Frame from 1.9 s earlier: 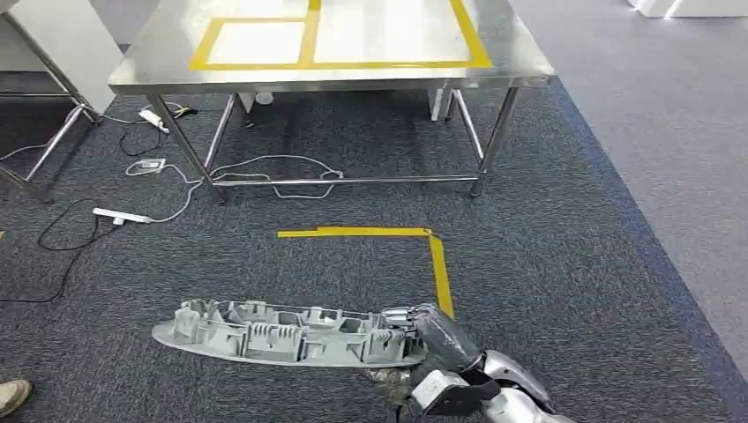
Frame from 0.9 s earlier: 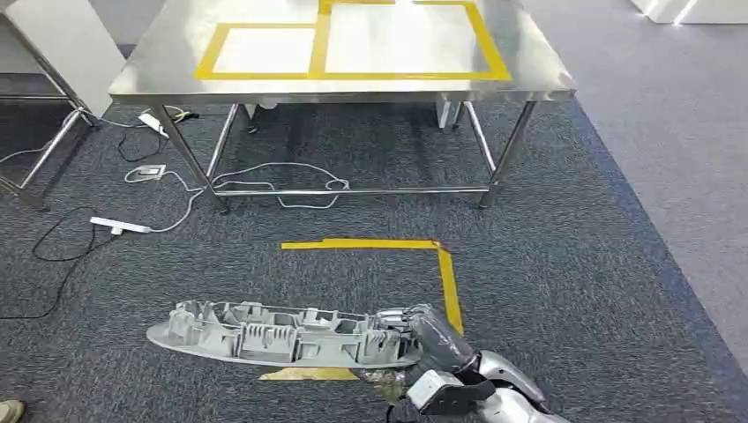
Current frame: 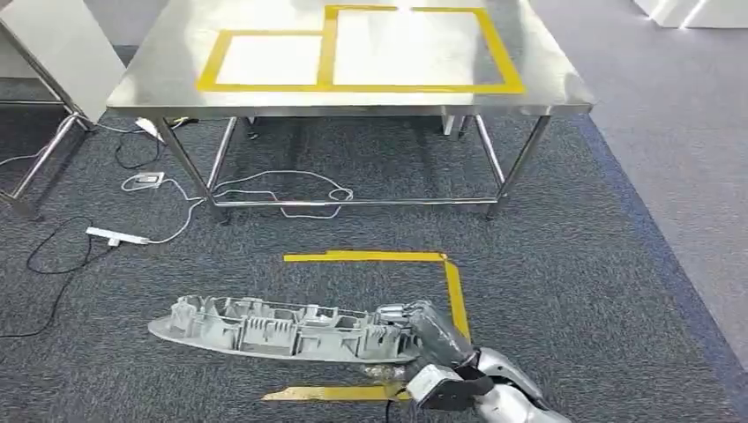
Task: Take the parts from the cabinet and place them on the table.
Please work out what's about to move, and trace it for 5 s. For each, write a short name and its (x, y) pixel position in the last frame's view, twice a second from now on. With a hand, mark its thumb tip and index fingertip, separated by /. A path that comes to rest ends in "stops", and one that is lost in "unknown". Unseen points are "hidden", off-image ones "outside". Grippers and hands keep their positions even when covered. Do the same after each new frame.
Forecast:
gray plastic hubcap: (285, 333) (293, 330) (290, 332) (293, 329) (293, 328) (297, 327) (292, 327) (296, 325) (301, 325) (307, 325) (313, 321)
right robot hand: (361, 355)/(378, 314) (367, 354)/(385, 316) (365, 356)/(382, 318) (367, 354)/(384, 316) (367, 355)/(385, 316) (368, 353)/(387, 314) (363, 352)/(381, 313) (367, 351)/(385, 312) (372, 353)/(390, 314) (378, 355)/(396, 317) (384, 353)/(403, 315)

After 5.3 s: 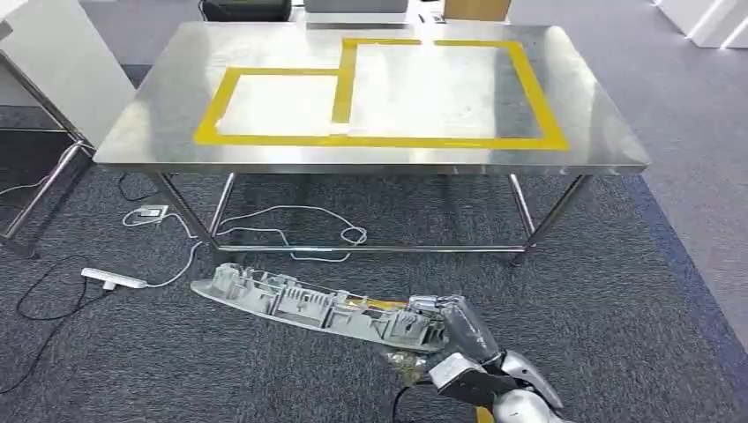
gray plastic hubcap: (319, 308) (333, 285) (335, 282) (406, 228) (480, 179) (510, 163) (509, 166) (499, 173) (485, 179) (469, 184) (452, 187)
right robot hand: (389, 342)/(409, 305) (395, 321)/(421, 286) (390, 313)/(425, 280) (443, 269)/(488, 246) (498, 227)/(556, 217) (520, 220)/(581, 212) (518, 219)/(578, 213) (508, 221)/(564, 217) (497, 226)/(552, 218) (484, 229)/(540, 219) (471, 230)/(528, 219)

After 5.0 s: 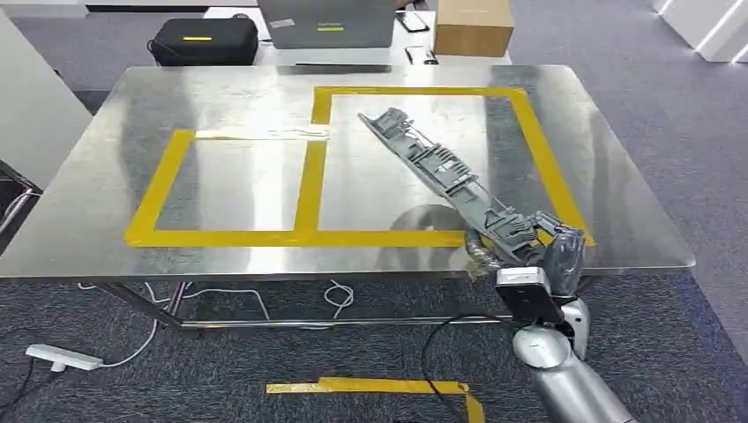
gray plastic hubcap: (452, 187) (431, 196) (410, 204) (404, 206) (407, 203) (410, 201) (406, 202) stops
right robot hand: (471, 230)/(528, 219) (454, 241)/(502, 223) (438, 252)/(475, 228) (434, 255)/(467, 230) (438, 253)/(473, 229) (440, 251)/(476, 229) (438, 252)/(472, 228) (436, 252)/(470, 228) (436, 253)/(470, 228) (437, 253)/(469, 228) (437, 255)/(459, 217)

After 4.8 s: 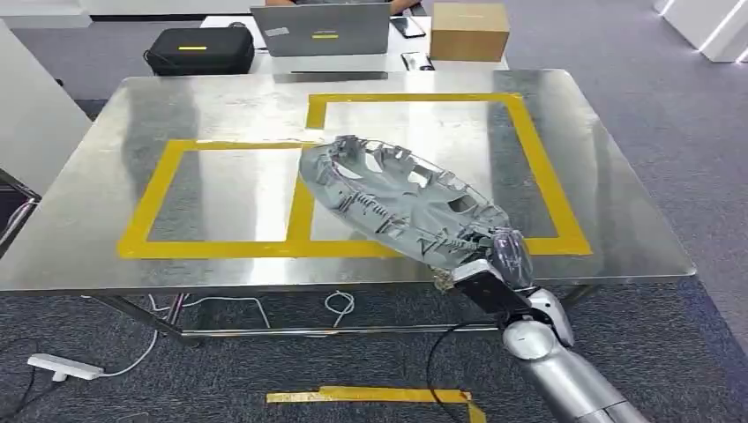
gray plastic hubcap: (404, 203) (402, 206) (402, 207) (402, 207) (405, 202) (411, 193) (416, 184) (427, 176) (433, 172) (431, 174) (428, 178)
right robot hand: (437, 254)/(469, 228) (436, 257)/(455, 203) (436, 258)/(465, 199) (436, 258)/(465, 200) (436, 253)/(466, 195) (436, 244)/(468, 186) (436, 234)/(469, 177) (444, 222)/(479, 170) (447, 214)/(482, 162) (444, 214)/(473, 163) (442, 216)/(463, 167)

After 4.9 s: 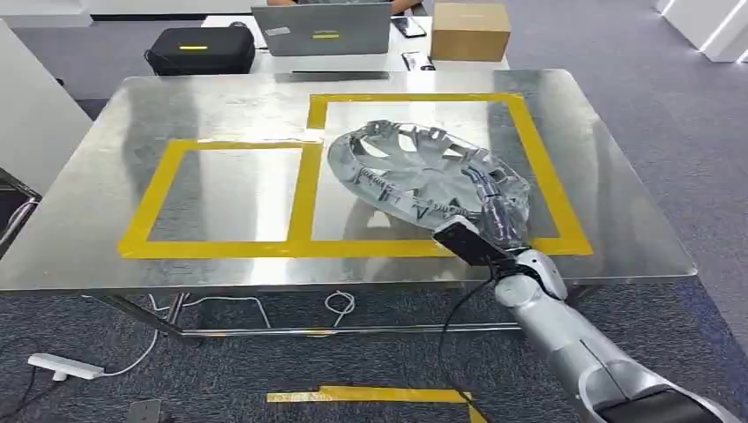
gray plastic hubcap: (428, 179) (427, 177) (427, 175) (428, 176) (433, 183) (437, 184) (440, 178) (432, 164) (420, 168) (414, 189) (414, 189)
right robot hand: (442, 217)/(464, 168) (441, 213)/(458, 162) (439, 208)/(452, 156) (440, 208)/(451, 155) (449, 225)/(469, 173) (455, 230)/(481, 180) (457, 218)/(481, 167) (449, 200)/(469, 140) (428, 198)/(432, 144) (426, 207)/(418, 151) (436, 188)/(436, 127)

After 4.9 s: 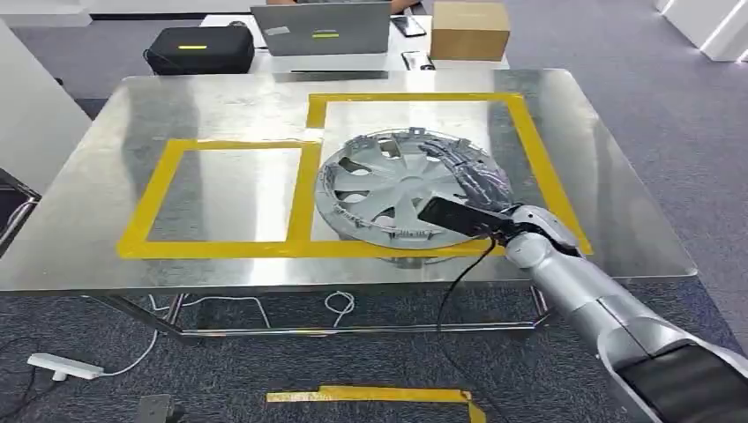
right robot hand: (425, 203)/(422, 145) (480, 127)/(490, 57) outside outside outside outside outside outside outside outside outside

